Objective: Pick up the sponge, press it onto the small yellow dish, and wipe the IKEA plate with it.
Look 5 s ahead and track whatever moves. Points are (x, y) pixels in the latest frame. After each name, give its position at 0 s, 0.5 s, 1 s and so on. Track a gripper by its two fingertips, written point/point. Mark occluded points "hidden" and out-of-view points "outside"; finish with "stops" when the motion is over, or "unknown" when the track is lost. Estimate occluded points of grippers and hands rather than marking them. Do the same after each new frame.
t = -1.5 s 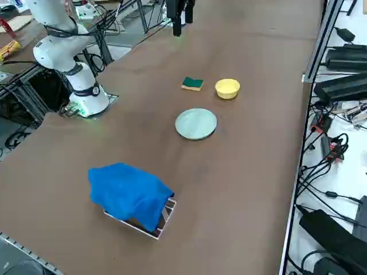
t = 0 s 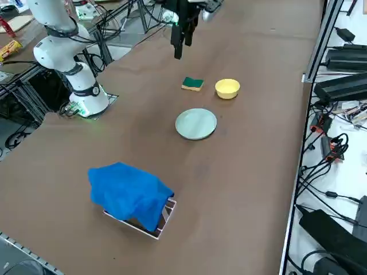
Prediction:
gripper: (177, 58)/(188, 46) (176, 67)/(186, 56) (180, 72)/(189, 62) (183, 73)/(191, 63) (189, 81)/(196, 71) (191, 85)/(198, 75) (190, 88)/(197, 77) (188, 88)/(195, 78) (188, 88)/(194, 78) (187, 90)/(193, 80) (189, 90)/(192, 83)

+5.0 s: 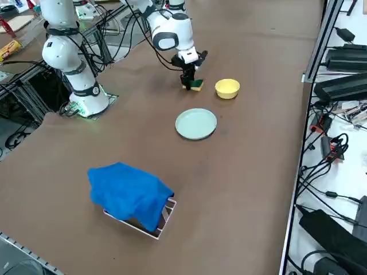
green and yellow sponge: (193, 84) (193, 82) (193, 80) (200, 76) (206, 71) (212, 71) (216, 76) (219, 80) (221, 83) (222, 86) (222, 87)
gripper: (189, 90)/(192, 83) (191, 87)/(192, 85) (190, 83)/(191, 82) (193, 74)/(193, 73) (201, 67)/(202, 66) (208, 73)/(209, 71) (213, 77)/(214, 75) (215, 83)/(216, 82) (218, 85)/(219, 83) (218, 88)/(219, 86) (218, 89)/(219, 87)

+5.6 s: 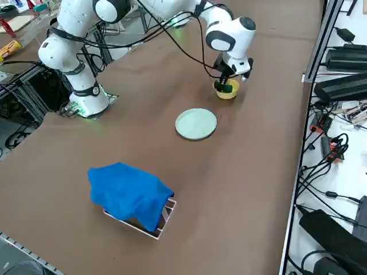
green and yellow sponge: (222, 88) (223, 88) (224, 88) (225, 88) (225, 89) (224, 82) (222, 74) (218, 71) (207, 86) (197, 101) (190, 113)
gripper: (219, 90)/(219, 88) (220, 90)/(220, 89) (220, 91)/(220, 89) (221, 92)/(221, 90) (221, 92)/(221, 91) (221, 89)/(222, 88) (219, 73)/(219, 72) (215, 72)/(216, 71) (208, 92)/(208, 90) (193, 105)/(194, 104) (185, 114)/(186, 113)

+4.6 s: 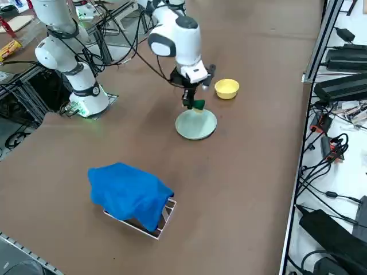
green and yellow sponge: (194, 104) (188, 115) (187, 121) (187, 124) (191, 129) (198, 129) (205, 126) (205, 121) (205, 116) (200, 116) (195, 116)
gripper: (190, 108)/(190, 106) (184, 118)/(185, 116) (183, 124)/(184, 123) (183, 127)/(184, 125) (186, 134)/(186, 132) (196, 135)/(196, 133) (203, 128)/(203, 127) (205, 121)/(205, 119) (201, 117)/(202, 115) (195, 114)/(195, 113) (190, 117)/(191, 115)

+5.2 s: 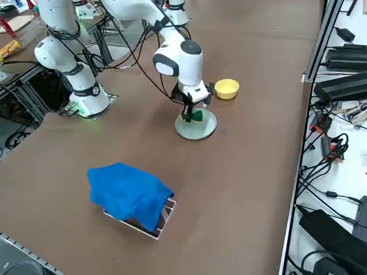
green and yellow sponge: (192, 116) (195, 121) (198, 126) (202, 125) (206, 122) (206, 117) (198, 119) (196, 121) (200, 124) (204, 127) (205, 123)
gripper: (188, 120)/(189, 118) (184, 128)/(185, 126) (192, 130)/(193, 128) (199, 131)/(199, 129) (204, 122)/(204, 121) (203, 118)/(203, 117) (193, 120)/(194, 119) (187, 130)/(187, 129) (192, 133)/(192, 132) (200, 129)/(200, 128) (202, 124)/(202, 122)

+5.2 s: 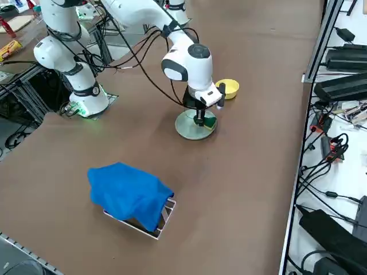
green and yellow sponge: (205, 121) (202, 108) (198, 95) (195, 85) (192, 80) (187, 80) (182, 82) stops
gripper: (201, 124)/(202, 122) (197, 116)/(197, 114) (191, 98)/(192, 96) (192, 87)/(193, 85) (191, 82)/(191, 81) (182, 82)/(183, 81) (179, 85)/(180, 83) (177, 88)/(182, 80) (181, 85)/(187, 75) (190, 72)/(197, 61) (200, 50)/(210, 38)

